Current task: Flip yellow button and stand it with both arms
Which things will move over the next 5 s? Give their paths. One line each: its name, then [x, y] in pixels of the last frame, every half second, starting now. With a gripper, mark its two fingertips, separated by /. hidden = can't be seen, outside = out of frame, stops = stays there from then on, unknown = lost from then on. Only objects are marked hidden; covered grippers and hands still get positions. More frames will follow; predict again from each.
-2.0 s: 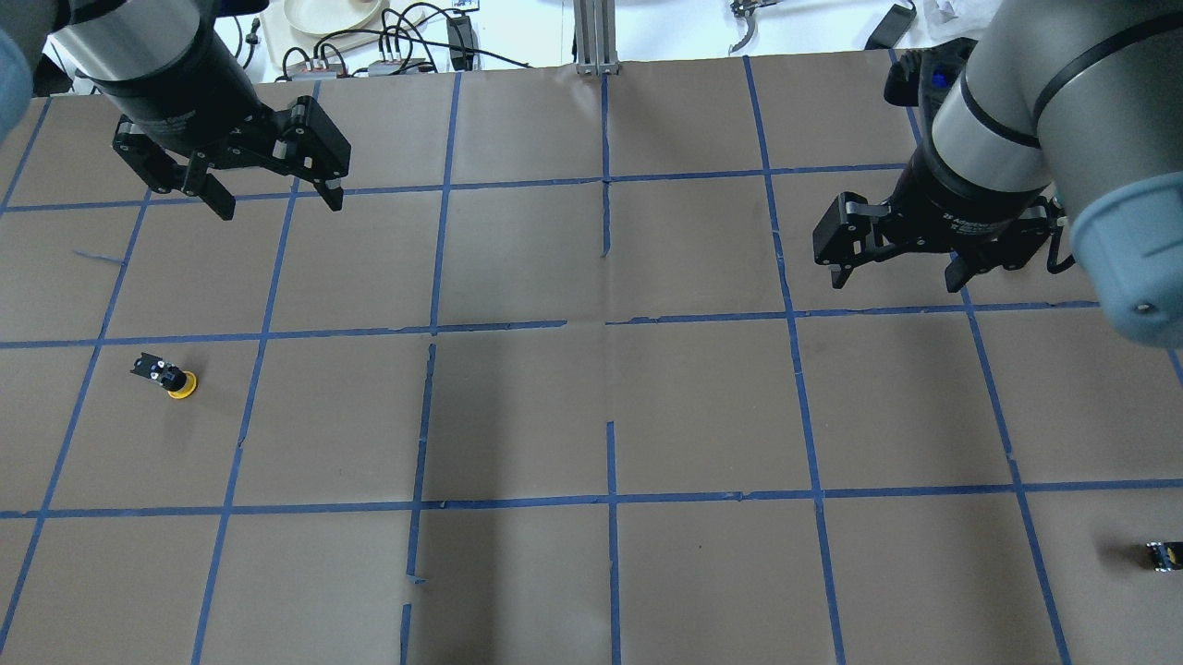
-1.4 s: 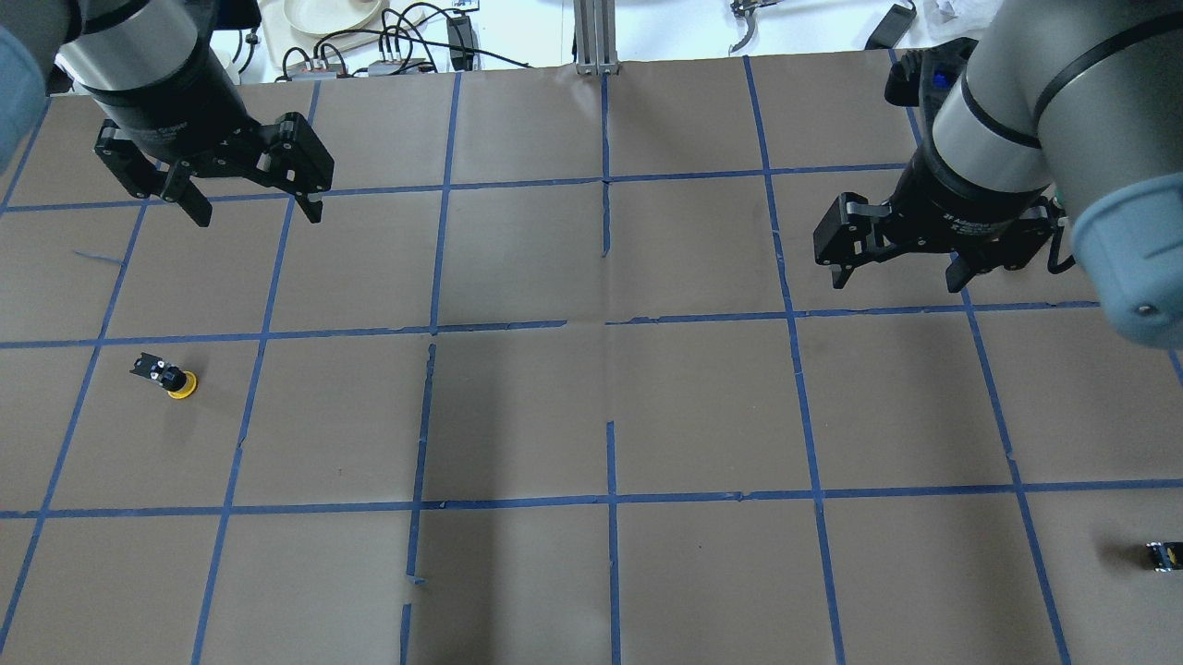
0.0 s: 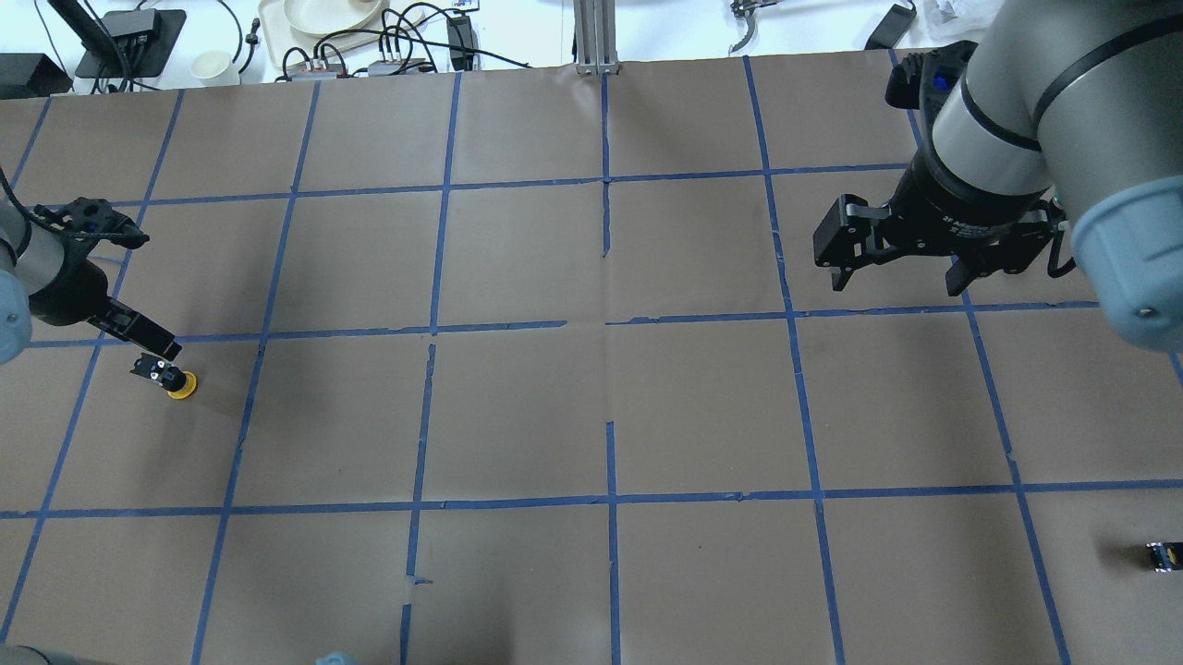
yellow button: [166, 377] [166, 377] [166, 377] [182, 369] [271, 351] [371, 315] [470, 272] [570, 230] [584, 219] [584, 214] [584, 209]
robot's left gripper: [118, 326]/[171, 350] [130, 346]/[178, 371] [126, 370]/[171, 388] [154, 368]/[176, 377] [234, 355]/[253, 358] [364, 334]/[373, 323] [519, 290]/[521, 270] [584, 259]/[582, 235] [586, 254]/[584, 229] [587, 252]/[584, 227] [586, 245]/[583, 219]
robot's right gripper: [840, 281]/[946, 287] [841, 281]/[946, 287] [840, 281]/[945, 286] [839, 283]/[944, 289] [834, 283]/[937, 289] [796, 251]/[891, 293] [738, 177]/[798, 259] [717, 176]/[760, 265] [689, 180]/[729, 272] [649, 161]/[682, 255] [625, 146]/[654, 239]

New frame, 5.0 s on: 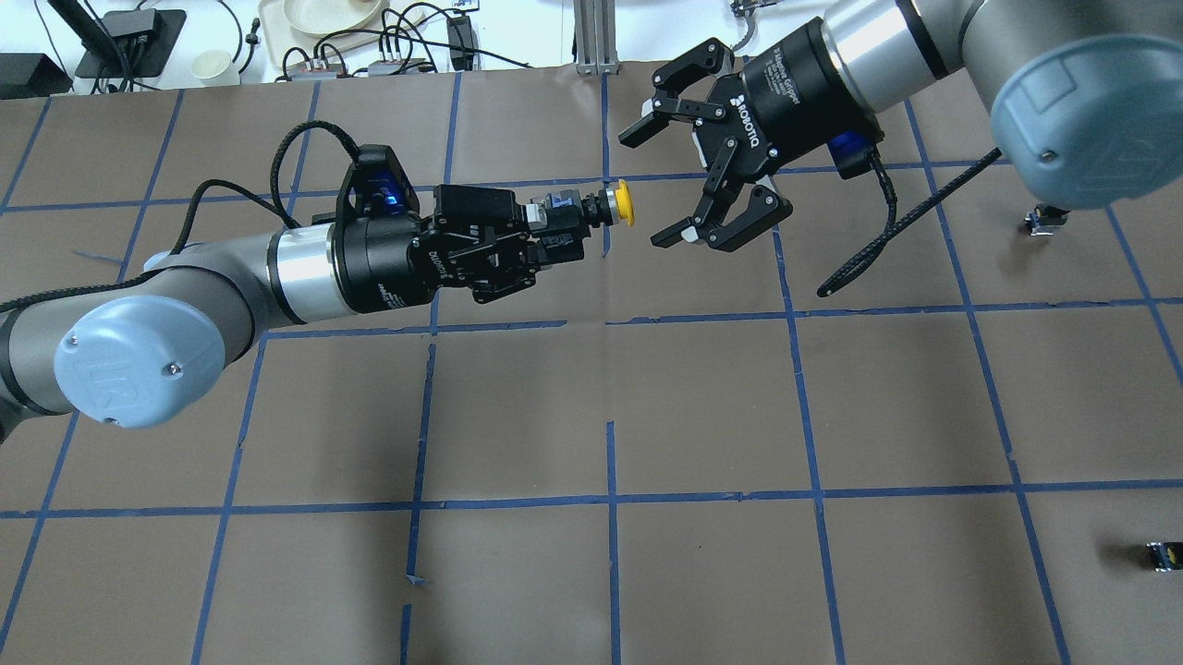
yellow button: [584, 209] [582, 203] [582, 203] [580, 203] [579, 199] [612, 192] [682, 175] [775, 239] [877, 280] [940, 296] [1009, 303]
robot's left gripper: [586, 245]/[583, 219] [586, 239]/[582, 213] [586, 239]/[582, 213] [586, 239]/[582, 213] [586, 239]/[582, 213] [575, 258]/[565, 201] [553, 300]/[557, 245] [516, 313]/[539, 259] [415, 332]/[471, 299] [276, 282]/[356, 265] [210, 239]/[307, 227]
robot's right gripper: [625, 146]/[654, 239] [619, 145]/[645, 238] [608, 142]/[631, 232] [605, 158]/[621, 222] [604, 171]/[613, 211] [618, 163]/[627, 202] [703, 147]/[712, 185] [787, 222]/[814, 253] [869, 260]/[905, 272] [918, 274]/[952, 271] [988, 289]/[1015, 275]

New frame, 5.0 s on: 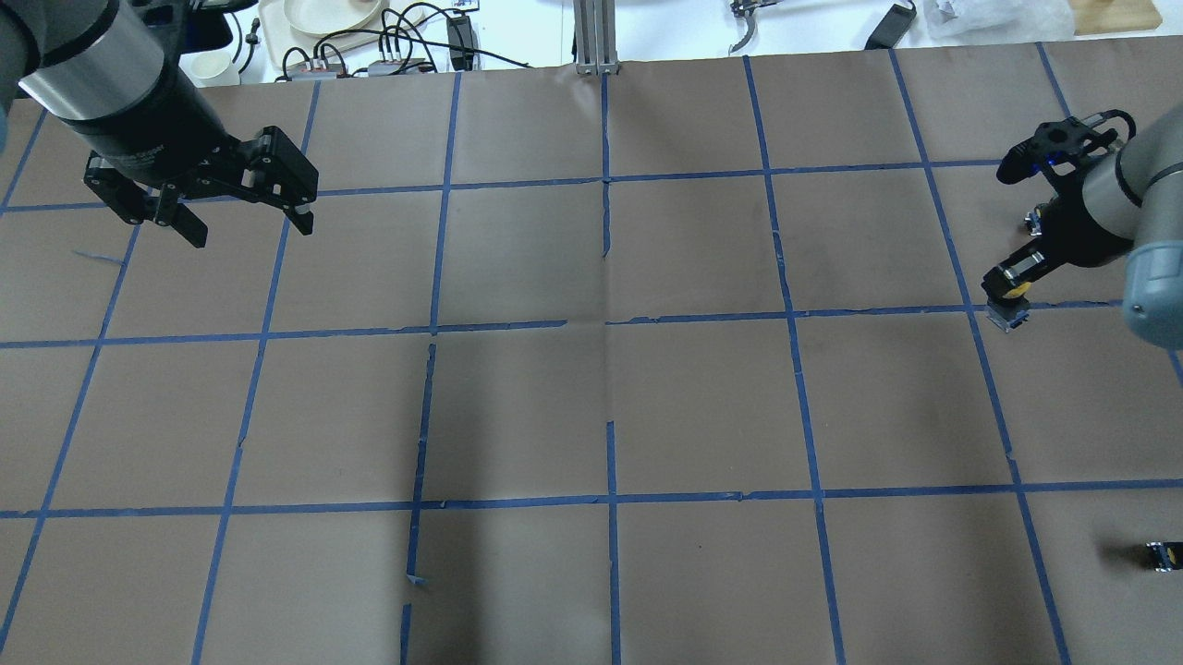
yellow button: [1009, 303] [1059, 311] [1094, 338] [1100, 357] [1092, 369] [1103, 376] [1113, 384] stops
robot's right gripper: [988, 289]/[1015, 275] [1049, 307]/[1070, 287] [1088, 341]/[1103, 318] [1098, 365]/[1108, 341] [1093, 376]/[1101, 352] [1107, 382]/[1115, 357] [1117, 389]/[1127, 360] [1130, 390]/[1158, 341] [1152, 366]/outside [1166, 378]/outside [1070, 334]/[1174, 366]

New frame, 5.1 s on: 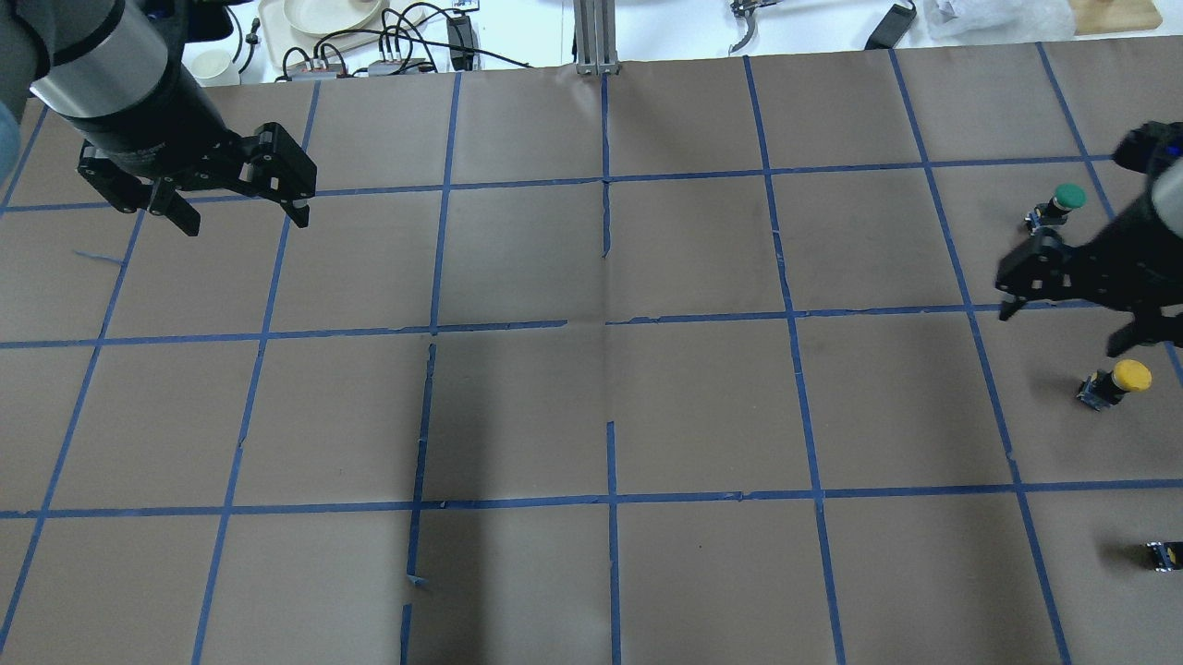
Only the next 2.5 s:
robot's right gripper: [1006, 314]/[1107, 348] [859, 264]/[959, 293] [827, 239]/[929, 262] [840, 242]/[942, 261] [848, 246]/[951, 259] [849, 248]/[953, 260]

